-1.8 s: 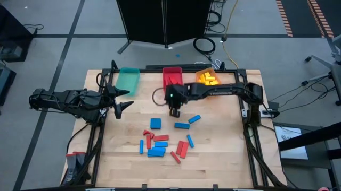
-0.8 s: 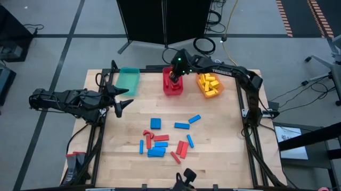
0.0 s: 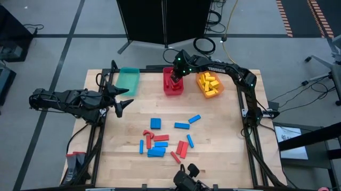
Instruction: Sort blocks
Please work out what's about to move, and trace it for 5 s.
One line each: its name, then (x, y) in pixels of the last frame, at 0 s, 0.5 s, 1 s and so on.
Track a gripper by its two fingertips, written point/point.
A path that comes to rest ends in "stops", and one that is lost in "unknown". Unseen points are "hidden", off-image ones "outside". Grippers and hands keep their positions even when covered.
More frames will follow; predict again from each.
robot's right gripper: (175, 74)/(176, 73) (174, 74)/(175, 73) (161, 85)/(162, 84) (178, 142)/(176, 138) (177, 159)/(176, 153) (175, 158)/(177, 151) (178, 160)/(179, 153) (170, 157)/(172, 151) (171, 153)/(175, 148) (171, 160)/(176, 155) (176, 158)/(177, 157)

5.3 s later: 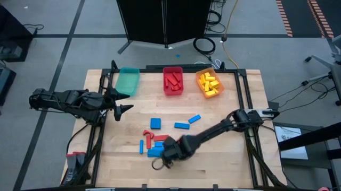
robot's left gripper: (130, 97)/(133, 105) (130, 96)/(133, 105) (128, 93)/(133, 102) (127, 90)/(133, 98) stops
robot's right gripper: (172, 154)/(173, 153) (172, 116)/(173, 115) (174, 83)/(175, 83) (172, 76)/(173, 75) (173, 78)/(174, 78) (173, 78)/(175, 77) (179, 97)/(179, 96) (189, 128)/(189, 126) (183, 147)/(179, 138) (190, 152)/(184, 143) (187, 155)/(181, 146)

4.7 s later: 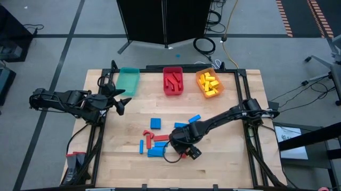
long red rectangular block: (184, 150) (184, 150) (181, 145) hidden hidden hidden (175, 118) (172, 85) (172, 80) stops
robot's right gripper: (187, 153)/(180, 145) (184, 153)/(177, 145) (181, 150)/(175, 141) (185, 150)/(179, 142) (185, 144)/(183, 140) (180, 140)/(179, 136) (171, 116)/(170, 112) (168, 80)/(169, 77) (172, 75)/(173, 72) (171, 82)/(173, 79) (170, 83)/(173, 79)

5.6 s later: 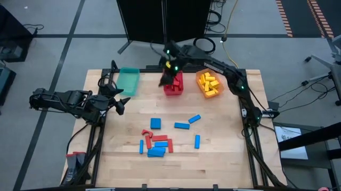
red arch block: (147, 133) (147, 133) (147, 133) (147, 133) hidden (149, 131) (156, 115) (160, 100) (160, 93) (166, 95) (166, 95)
blue cylinder block: (141, 146) (141, 146) (141, 146) (141, 146) (141, 146) (136, 145) (133, 145) stops
robot's left gripper: (124, 90)/(130, 98) (124, 92)/(131, 99) (141, 112)/(143, 123) (145, 124)/(143, 134) (149, 128)/(147, 137) (148, 130)/(147, 131) (155, 118)/(155, 118) (156, 87)/(156, 88) (161, 89)/(161, 90) (167, 93)/(167, 94) (167, 93)/(167, 94)
robot's right gripper: (158, 86)/(160, 81) (163, 125)/(161, 116) (182, 130)/(180, 121) (208, 104)/(210, 92) (216, 110)/(220, 100) (212, 114)/(215, 104) (199, 108)/(203, 98) (181, 91)/(185, 79) (165, 94)/(168, 82) (164, 95)/(167, 84) (165, 93)/(166, 88)

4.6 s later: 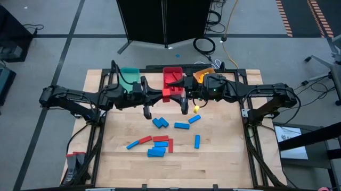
robot's right gripper: (165, 94)/(167, 85) (165, 93)/(165, 90) (165, 92)/(165, 91) (165, 93)/(165, 92) (165, 91)/(165, 90) (165, 92)/(165, 91) (165, 91)/(165, 90) stops

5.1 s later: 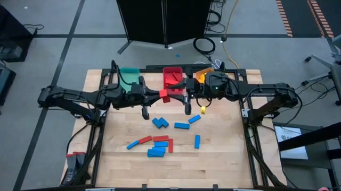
red arch block: (165, 95) (163, 91) (164, 90) (165, 90) (165, 88) (165, 86) (166, 87) stops
robot's left gripper: (165, 94)/(165, 95) (163, 88)/(163, 89) (163, 87)/(163, 88) (163, 87)/(163, 88) (165, 86)/(166, 87) (162, 82)/(163, 83) (164, 84)/(165, 85) stops
robot's right gripper: (166, 94)/(167, 87) (170, 97)/(170, 88) (170, 92)/(171, 85) (169, 92)/(170, 85) (167, 91)/(168, 84) (168, 88)/(169, 82) (168, 88)/(169, 82) (168, 91)/(169, 85) (169, 87)/(170, 81) stops

